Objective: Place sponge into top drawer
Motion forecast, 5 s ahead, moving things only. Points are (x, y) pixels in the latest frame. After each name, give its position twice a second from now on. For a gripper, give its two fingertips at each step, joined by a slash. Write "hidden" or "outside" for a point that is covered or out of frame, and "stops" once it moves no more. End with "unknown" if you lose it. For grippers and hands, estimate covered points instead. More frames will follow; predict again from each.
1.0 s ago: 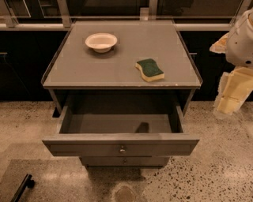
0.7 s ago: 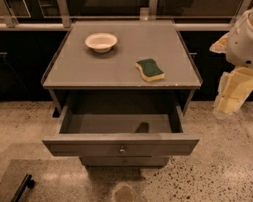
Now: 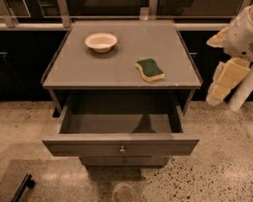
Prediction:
green and yellow sponge: (150, 70) (150, 70) (150, 70) (150, 70) (150, 70) (150, 69) (149, 69) (150, 67) (151, 65) (154, 68) (162, 76)
robot gripper: (211, 103)/(210, 94) (193, 84)/(192, 74) (172, 72)/(172, 64) (160, 74)/(161, 64) (151, 79)/(153, 68) (149, 80)/(152, 69) (148, 81)/(151, 70) (149, 79)/(151, 71) (150, 76)/(152, 71) (154, 78)/(155, 74) (164, 87)/(164, 81)

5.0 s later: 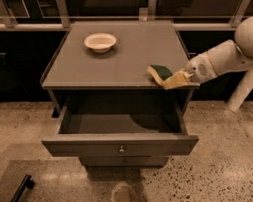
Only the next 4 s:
green and yellow sponge: (162, 76) (174, 86) (176, 94) (175, 104) (170, 118) (163, 120) (159, 121) (157, 121) (150, 121)
robot gripper: (164, 87)/(164, 81) (175, 97)/(174, 91) (177, 104)/(176, 98) (175, 114)/(175, 108) (170, 126)/(169, 120) (162, 128)/(162, 122) (159, 127)/(159, 122) (157, 127)/(158, 121) (149, 126)/(151, 118)

